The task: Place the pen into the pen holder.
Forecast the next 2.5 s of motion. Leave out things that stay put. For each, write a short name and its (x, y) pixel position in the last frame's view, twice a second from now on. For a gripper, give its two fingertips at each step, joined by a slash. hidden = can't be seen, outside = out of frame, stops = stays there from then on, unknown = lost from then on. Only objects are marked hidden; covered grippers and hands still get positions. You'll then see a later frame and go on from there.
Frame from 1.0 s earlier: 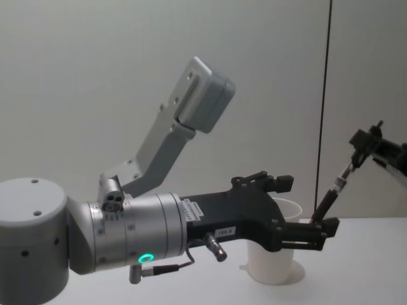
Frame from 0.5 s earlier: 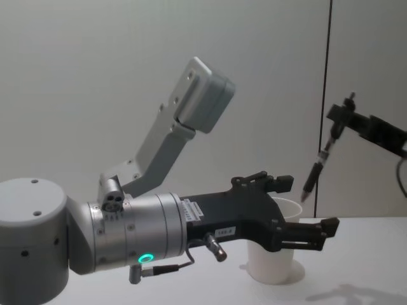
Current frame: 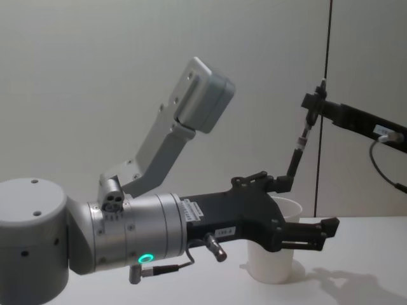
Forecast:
black pen: (305, 135) (290, 143) (279, 153) (277, 180) (281, 218) (282, 224)
right gripper: (304, 100)/(312, 100) (287, 109)/(295, 108) (275, 120)/(282, 118) (269, 132)/(277, 129) (264, 138)/(281, 134) (263, 140)/(288, 134)

